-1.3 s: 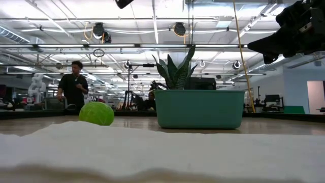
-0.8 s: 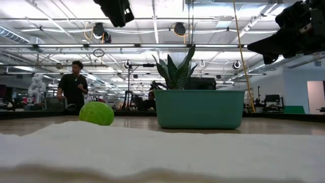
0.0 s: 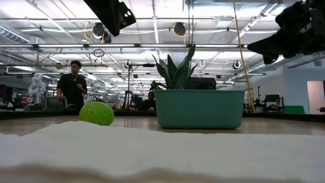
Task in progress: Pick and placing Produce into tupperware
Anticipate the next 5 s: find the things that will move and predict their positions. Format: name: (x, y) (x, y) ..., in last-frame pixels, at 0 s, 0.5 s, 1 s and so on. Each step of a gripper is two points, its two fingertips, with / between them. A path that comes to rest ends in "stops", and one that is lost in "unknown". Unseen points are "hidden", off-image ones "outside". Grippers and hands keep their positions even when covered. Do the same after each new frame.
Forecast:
small green cabbage: (96, 114) (96, 114) (96, 114) (96, 114) (96, 114) (96, 114) (96, 114) (99, 107) (103, 96) (107, 84) (115, 57)
robot's left gripper: (117, 35)/(115, 34) (120, 29)/(115, 23) (127, 39)/(108, 25) (121, 81)/(93, 72) (120, 95)/(88, 91) (117, 111)/(83, 111) (118, 121)/(84, 123) (114, 122)/(83, 123) (110, 121)/(88, 121) (116, 94)/(96, 93) (124, 66)/(109, 63)

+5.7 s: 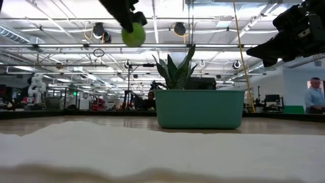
small green cabbage: (134, 35) (155, 29) (183, 33) (215, 53) (228, 68) (212, 94) (214, 95) (215, 95) (211, 100) hidden hidden
robot's left gripper: (140, 43)/(131, 34) (161, 36)/(156, 25) (187, 41)/(183, 29) (219, 57)/(215, 45) (233, 71)/(232, 60) (216, 97)/(215, 89) (218, 99)/(216, 92) (219, 98)/(217, 91) (217, 102)/(217, 92) (209, 115)/(207, 109) (210, 116)/(207, 111)

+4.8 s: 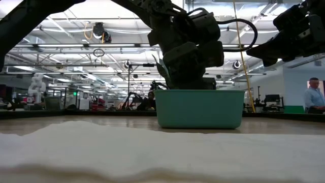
robot's left gripper: (210, 115)/(207, 111) (211, 116)/(207, 109) (213, 115)/(208, 109) (212, 114)/(207, 109) (211, 84)/(208, 77) (210, 80)/(210, 80) (164, 36)/(164, 36) outside (105, 10)/(105, 10) (93, 26)/(93, 26) (93, 21)/(93, 21)
robot's right gripper: (247, 52)/(247, 52) (247, 52)/(247, 52) (247, 52)/(247, 52) (247, 52)/(247, 52) (247, 52)/(247, 52) (247, 52)/(247, 52) (247, 46)/(247, 46) (252, 34)/(252, 34) (255, 30)/(255, 30) stops

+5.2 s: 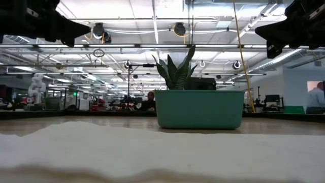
robot's left gripper: (90, 28)/(90, 28) (78, 16)/(78, 16) (69, 22)/(69, 22) (71, 28)/(71, 28) (74, 30)/(74, 30) stops

